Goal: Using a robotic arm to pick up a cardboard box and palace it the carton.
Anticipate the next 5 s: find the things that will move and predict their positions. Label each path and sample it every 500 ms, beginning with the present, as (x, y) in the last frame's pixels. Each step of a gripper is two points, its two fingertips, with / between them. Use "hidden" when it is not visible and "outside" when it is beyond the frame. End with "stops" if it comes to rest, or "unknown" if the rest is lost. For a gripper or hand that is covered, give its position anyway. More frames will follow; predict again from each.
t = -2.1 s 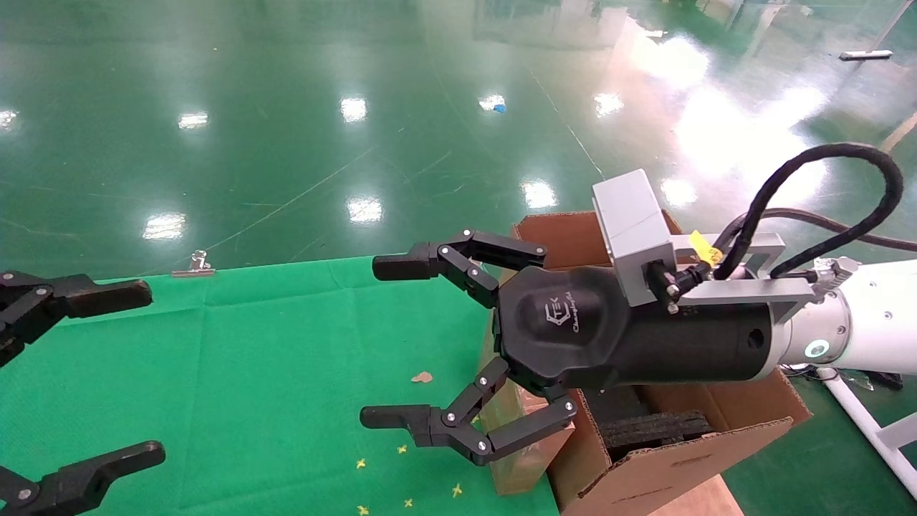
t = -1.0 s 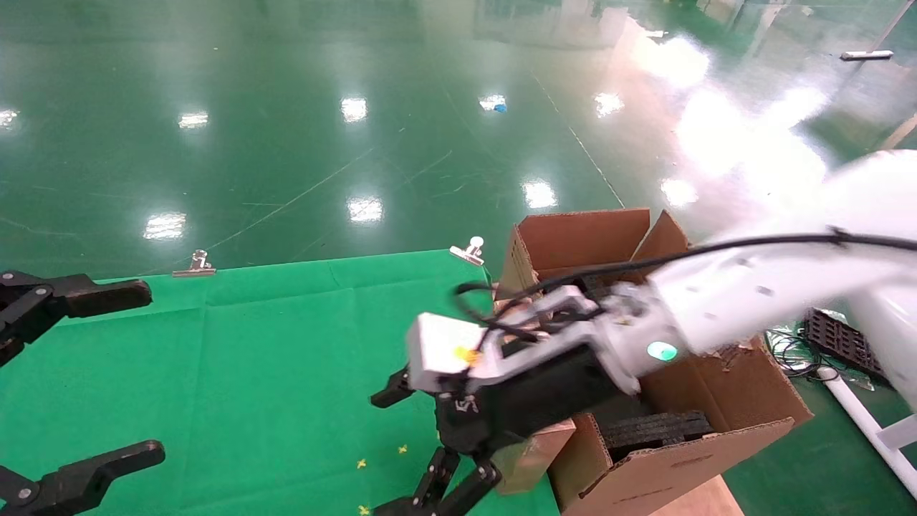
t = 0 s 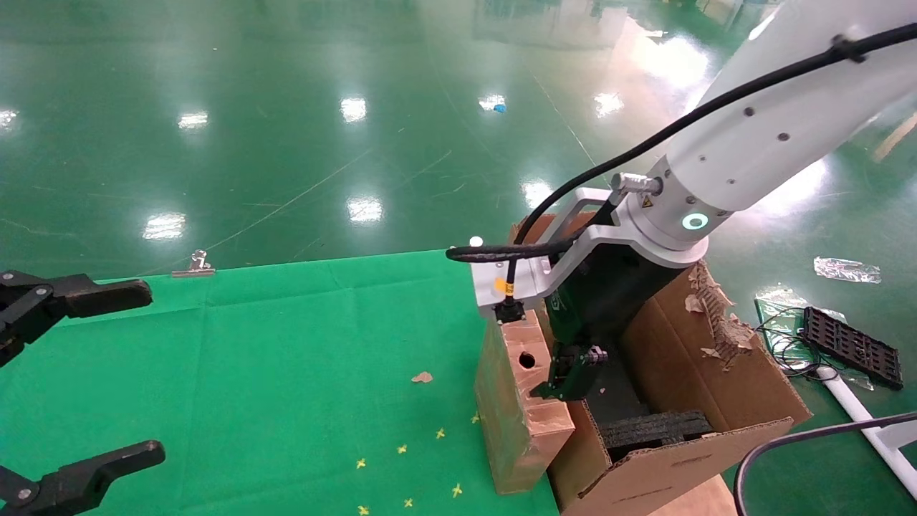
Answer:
small brown cardboard box: (521, 396) (521, 396) (521, 396) (521, 396) (521, 396) (524, 396) (530, 394) (543, 221) (604, 167) (689, 267) (691, 316)
robot's right gripper: (505, 393)/(491, 324) (525, 414)/(511, 346) (515, 398)/(514, 332) (507, 375)/(545, 337) (496, 386)/(539, 357) (500, 400)/(540, 371) (506, 405)/(536, 382) (489, 279)/(501, 269) (625, 170)/(634, 166) (684, 265)/(694, 263) (691, 306)/(701, 304)

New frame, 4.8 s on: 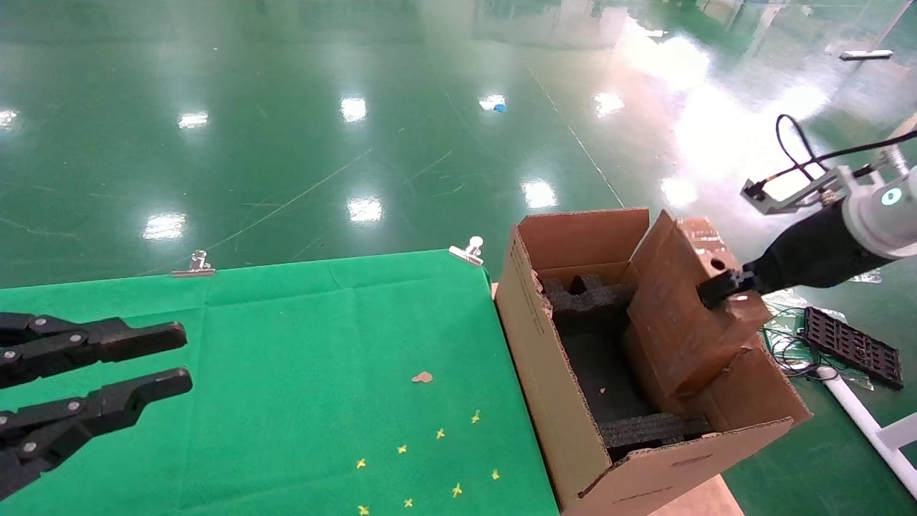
small brown cardboard box: (695, 305) (685, 333) (675, 354) (665, 358) (669, 358) (643, 379) stops
robot's right gripper: (692, 293)/(702, 291) (682, 326)/(691, 324) (668, 355)/(677, 353) (657, 362)/(665, 360) (661, 364)/(673, 361) (654, 352)/(682, 346) (641, 259)/(681, 249) (630, 185)/(673, 171) (529, 220)/(564, 201) (441, 256)/(470, 224) (381, 299)/(404, 239)

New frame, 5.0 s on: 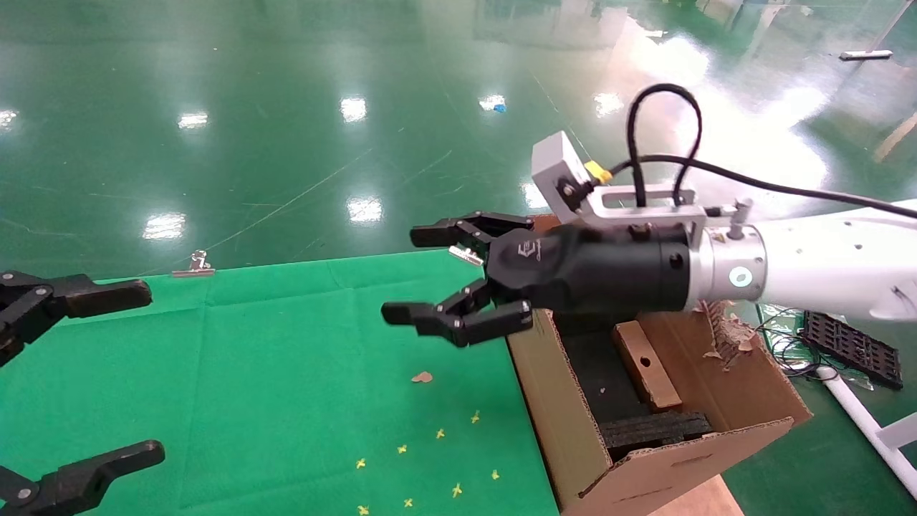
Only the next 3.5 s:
robot's right gripper: (381, 299)/(404, 239) (352, 385)/(364, 270) (350, 415)/(359, 283) (351, 405)/(361, 279) stops

